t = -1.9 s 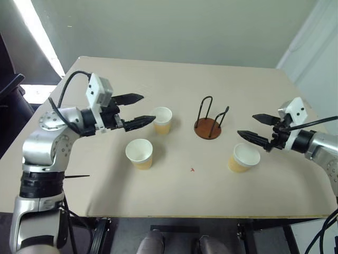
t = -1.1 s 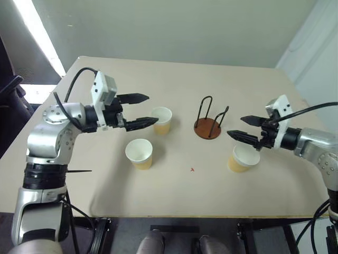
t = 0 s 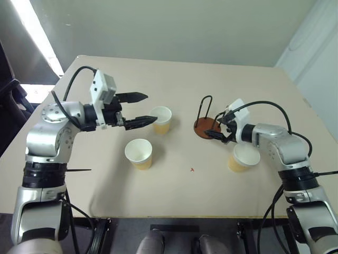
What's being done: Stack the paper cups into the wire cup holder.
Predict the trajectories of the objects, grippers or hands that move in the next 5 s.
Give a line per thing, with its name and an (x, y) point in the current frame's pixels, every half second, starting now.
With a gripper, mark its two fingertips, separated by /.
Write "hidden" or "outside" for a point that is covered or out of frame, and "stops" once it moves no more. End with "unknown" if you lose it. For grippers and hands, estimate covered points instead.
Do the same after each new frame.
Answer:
wire cup holder with wooden base: (210, 120) (210, 119) (209, 117) (204, 135) (202, 148) (199, 158) (194, 163) stops
left gripper: (148, 96)/(158, 118) (148, 96)/(158, 118) (147, 101)/(155, 124) (155, 114)/(157, 141) (158, 130)/(155, 160) (159, 135)/(155, 165) (160, 138)/(156, 168) (158, 137)/(154, 168) (154, 132)/(151, 163) (148, 135)/(143, 164) (143, 139)/(137, 167)
right gripper: (216, 120)/(204, 131) (217, 114)/(210, 119) (213, 114)/(211, 117) (209, 132)/(208, 135) (208, 146)/(207, 149) (205, 152)/(203, 162) (201, 152)/(199, 173) (210, 151)/(207, 174) (220, 146)/(217, 171) (222, 145)/(220, 171) (221, 141)/(219, 169)

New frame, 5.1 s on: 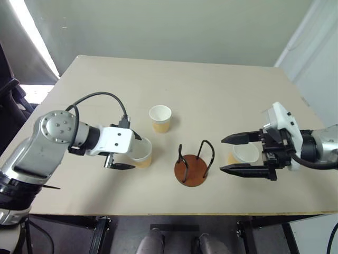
yellow paper cup: (140, 154) (140, 154) (142, 152) (165, 122) (191, 113) (200, 128) (198, 142) (200, 158) (198, 160) (196, 161) (195, 161)
left gripper: (142, 140)/(136, 167) (141, 157)/(139, 163) (141, 157)/(143, 161) (158, 123)/(164, 131) (184, 112)/(188, 122) (193, 127)/(196, 137) (193, 139)/(193, 148) (195, 141)/(189, 152) (184, 128)/(178, 147) (172, 115)/(167, 141) (166, 111)/(162, 140)
right gripper: (221, 141)/(219, 168) (219, 134)/(217, 164) (217, 132)/(218, 162) (223, 130)/(223, 160) (239, 128)/(238, 159) (254, 110)/(248, 143) (258, 106)/(251, 140) (258, 109)/(251, 141) (255, 122)/(250, 152) (253, 136)/(250, 162) (249, 146)/(249, 169)

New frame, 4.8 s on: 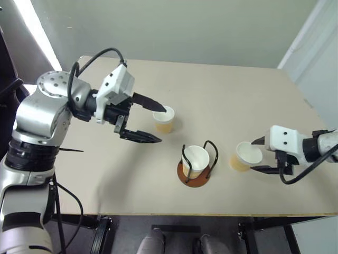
yellow paper cup: (246, 157) (246, 157) (249, 151) (241, 135) (222, 124) (210, 134) (207, 141) (200, 152) (196, 158) stops
left gripper: (167, 111)/(162, 140) (166, 111)/(162, 140) (162, 115)/(158, 144) (158, 120)/(153, 148) (157, 121)/(152, 148) (158, 122)/(153, 149) (158, 122)/(153, 149) (158, 122)/(153, 149) (156, 116)/(152, 143) (154, 108)/(152, 133) (157, 112)/(154, 130)
right gripper: (251, 143)/(250, 168) (247, 150)/(247, 171) (253, 150)/(248, 163) (249, 140)/(241, 148) (231, 130)/(222, 141) (218, 141)/(212, 151) (214, 148)/(210, 158) (207, 154)/(209, 168) (197, 130)/(201, 158) (196, 95)/(195, 136) (208, 96)/(205, 135)

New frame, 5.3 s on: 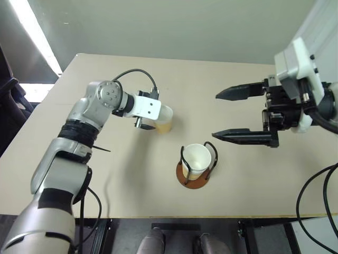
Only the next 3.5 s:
yellow paper cup: (162, 120) (163, 120) (168, 115) (178, 114) (194, 115) (203, 126) (200, 135) (197, 144)
left gripper: (159, 114)/(156, 128) (162, 119)/(162, 127) (167, 119)/(169, 124) (176, 117)/(178, 125) (190, 116)/(193, 126) (198, 127)/(200, 137) (196, 136)/(195, 146) (194, 145)/(191, 155)
right gripper: (215, 97)/(211, 134) (217, 94)/(211, 131) (221, 93)/(214, 125) (236, 110)/(231, 141) (238, 121)/(234, 154) (238, 118)/(234, 152) stops

